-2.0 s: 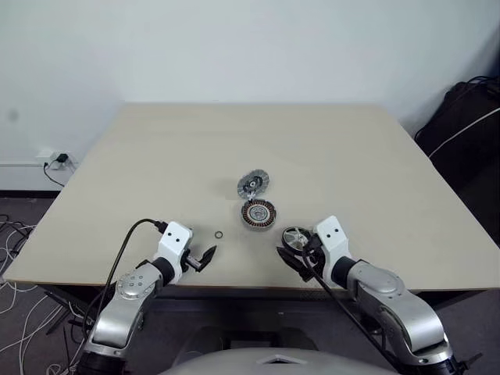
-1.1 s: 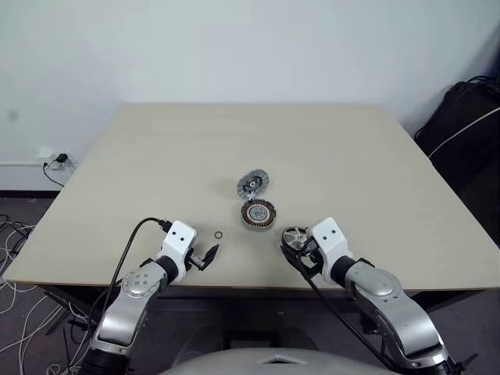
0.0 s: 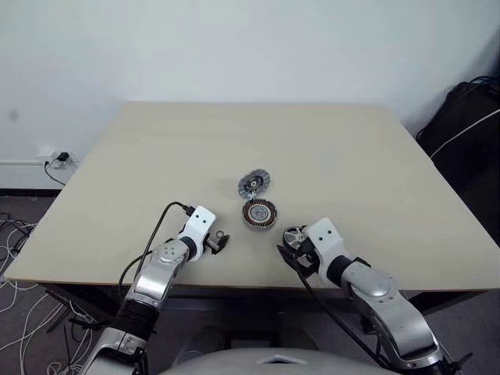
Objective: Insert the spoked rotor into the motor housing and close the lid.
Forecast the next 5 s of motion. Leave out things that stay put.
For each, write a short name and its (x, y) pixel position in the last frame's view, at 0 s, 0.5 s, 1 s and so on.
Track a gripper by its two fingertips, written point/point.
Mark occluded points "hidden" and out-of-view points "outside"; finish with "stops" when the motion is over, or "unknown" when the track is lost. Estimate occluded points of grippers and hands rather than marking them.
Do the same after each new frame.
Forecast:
small black ring: (219, 234) (220, 232) (233, 220) (259, 205) (259, 212) (258, 212) (257, 212) (254, 212) (252, 212) (249, 212) hidden
round gray motor lid: (254, 184) (252, 184) (255, 184) (255, 184) (254, 184) (254, 183) (252, 183) (249, 183) (247, 183) stops
left gripper: (210, 227)/(230, 235) (221, 229)/(227, 231) (231, 217)/(236, 218) (257, 202)/(262, 203) (257, 208)/(265, 210) (246, 204)/(264, 211) (212, 208)/(236, 214) (208, 222)/(232, 229) (209, 228)/(233, 235) (209, 235)/(234, 242) (211, 236)/(235, 243)
right gripper: (277, 245)/(302, 229) (275, 245)/(300, 229) (273, 242)/(299, 226) (270, 241)/(296, 224) (271, 240)/(298, 223) (272, 236)/(296, 221) (274, 223)/(281, 218) (261, 216)/(266, 212) (253, 212)/(258, 209) (245, 209)/(249, 206) (245, 209)/(249, 207)

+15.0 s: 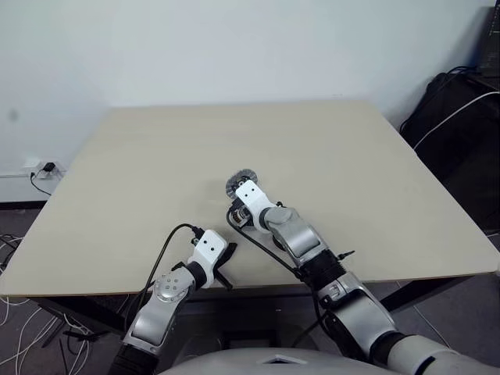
right gripper: (244, 210)/(248, 208) (247, 209)/(251, 206) (247, 210)/(251, 208) (246, 211)/(250, 208) (246, 211)/(250, 208) (255, 210)/(259, 207) (298, 212)/(304, 210) (305, 233)/(313, 238) (303, 233)/(315, 246) (296, 230)/(309, 250) (292, 229)/(300, 241)

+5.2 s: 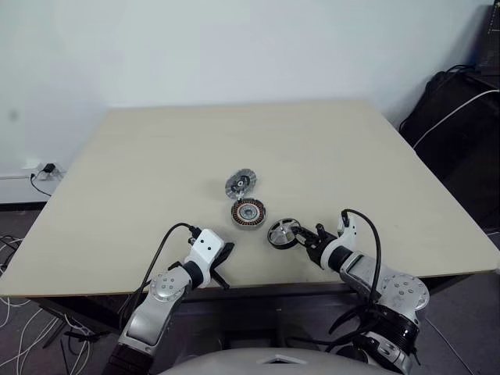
spoked rotor: (284, 234) (266, 217) (248, 203) (240, 204) (242, 207) (244, 206) (245, 206) (247, 207) (251, 209) (253, 212) (250, 213)
right gripper: (291, 228)/(296, 237) (272, 213)/(278, 222) (254, 200)/(259, 209) (246, 199)/(252, 208) (248, 201)/(254, 211) (250, 200)/(256, 210) (251, 200)/(257, 210) (254, 201)/(259, 211) (259, 199)/(264, 214) (260, 195)/(269, 216) (256, 202)/(270, 206)

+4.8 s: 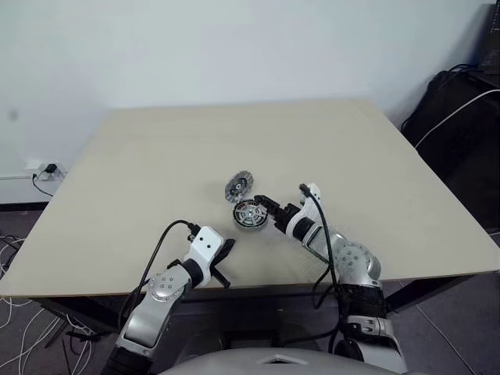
spoked rotor: (250, 213) (249, 213) (250, 213) (250, 213) (251, 213) (252, 213) (253, 213) (255, 214) (266, 216) (272, 232) (265, 235)
motor housing with copper coils: (250, 216) (250, 216) (250, 216) (250, 216) (251, 216) (252, 216) (253, 216) (255, 216) (266, 218) (271, 235) (265, 237)
round gray motor lid: (239, 187) (239, 186) (240, 186) (240, 186) (240, 186) (241, 186) (244, 186) (249, 189) (266, 185) (292, 203) (290, 208)
right gripper: (254, 197)/(268, 214) (259, 209)/(273, 193) (243, 216)/(262, 198) (241, 219)/(258, 199) (244, 222)/(255, 200) (245, 224)/(254, 201) (247, 223)/(256, 200) (251, 226)/(260, 200) (256, 225)/(273, 205) (260, 237)/(279, 216) (251, 236)/(275, 223)

